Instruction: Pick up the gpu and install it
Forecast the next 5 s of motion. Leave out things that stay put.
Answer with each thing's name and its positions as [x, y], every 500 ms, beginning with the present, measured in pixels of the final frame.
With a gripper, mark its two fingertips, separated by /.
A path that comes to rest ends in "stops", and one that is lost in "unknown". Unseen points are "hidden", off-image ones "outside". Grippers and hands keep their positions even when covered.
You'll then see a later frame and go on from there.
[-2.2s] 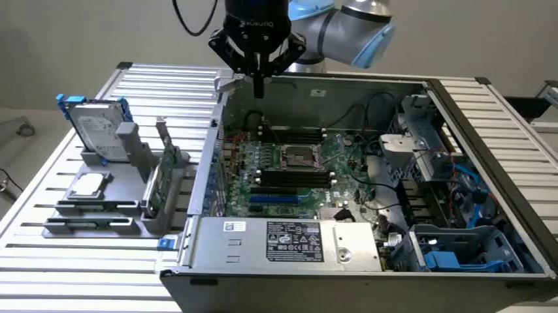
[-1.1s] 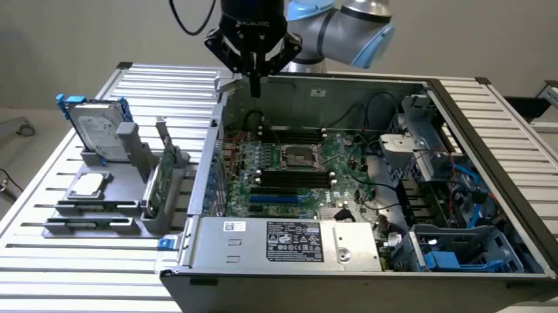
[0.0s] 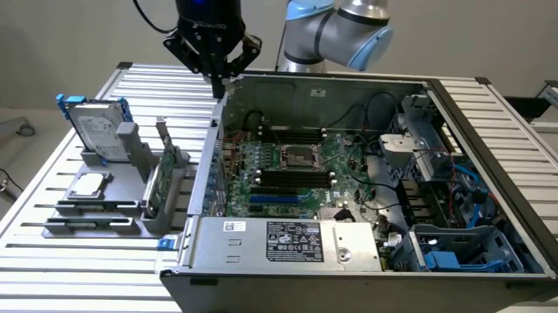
gripper: [219, 94]/[219, 94] [204, 96]/[203, 96] [191, 98]/[190, 98] [181, 100]/[181, 100] [173, 103]/[173, 103] [166, 105]/[165, 105] [160, 107]/[160, 107] [154, 109]/[154, 109] [145, 111]/[145, 111] stops

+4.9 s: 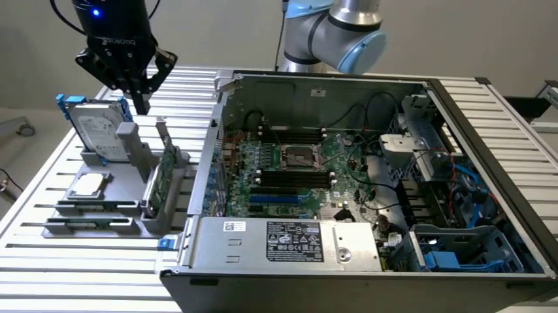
gripper: [144, 111]/[144, 111] [144, 111]/[144, 111] [149, 112]/[139, 111] [152, 113]/[135, 112] [152, 119]/[135, 118] [153, 124]/[135, 123] [154, 128]/[137, 128] [154, 133]/[137, 133] [155, 138]/[138, 138] [155, 142]/[138, 144] [153, 150]/[137, 151]

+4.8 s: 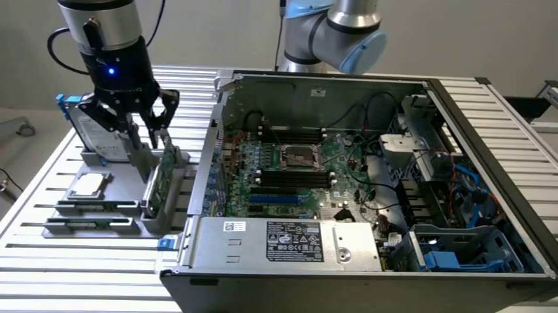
gripper: [154, 147]/[137, 148] [153, 154]/[136, 156] [154, 160]/[137, 162] [156, 163]/[139, 164] [158, 165]/[141, 167] [160, 167]/[143, 168] [160, 168]/[144, 169] [162, 169]/[146, 170] stops

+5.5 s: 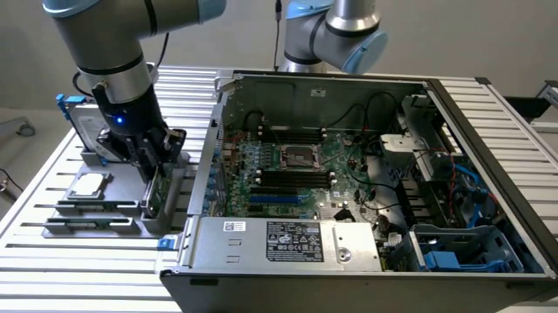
green graphics card: [160, 177] [160, 178] [160, 178] [160, 178] [158, 176] [156, 174] [153, 169] [149, 160] [145, 151] [144, 142] [151, 136]
gripper: [164, 173]/[150, 172] [165, 173]/[150, 173] [165, 173]/[150, 173] [162, 173]/[152, 173] [162, 173]/[153, 173] [160, 167]/[150, 167] [157, 159]/[147, 159] [153, 150]/[143, 150] [149, 140]/[139, 140] [146, 130]/[135, 129] [148, 118]/[136, 118]

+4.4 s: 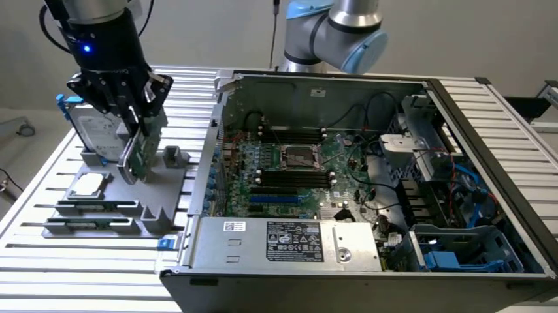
green graphics card: [142, 143] [150, 138] [157, 132] [164, 126] [172, 120] [186, 112] [199, 107] [214, 107] [230, 113] [247, 121] [265, 128]
gripper: [147, 132]/[136, 131] [147, 121]/[136, 120] [151, 109]/[139, 109] [163, 102]/[151, 101] [178, 99]/[166, 98] [192, 93]/[180, 92] [207, 87]/[194, 87] [223, 88]/[210, 87] [239, 94]/[226, 93] [255, 101]/[242, 100] [271, 108]/[259, 107]

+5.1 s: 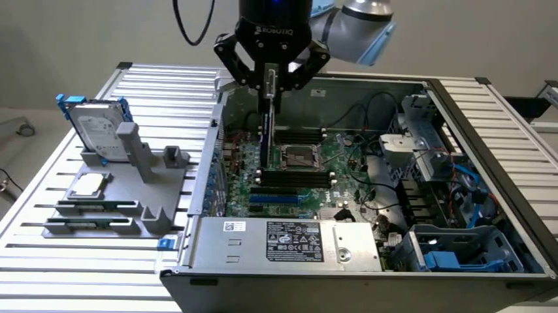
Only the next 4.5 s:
green graphics card: [269, 130] [286, 135] [303, 140] [308, 144] [310, 147] stops
gripper: [275, 109]/[262, 108] [291, 114]/[279, 114] [306, 120]/[294, 119] [312, 124]/[300, 124] [312, 128]/[301, 128] stops

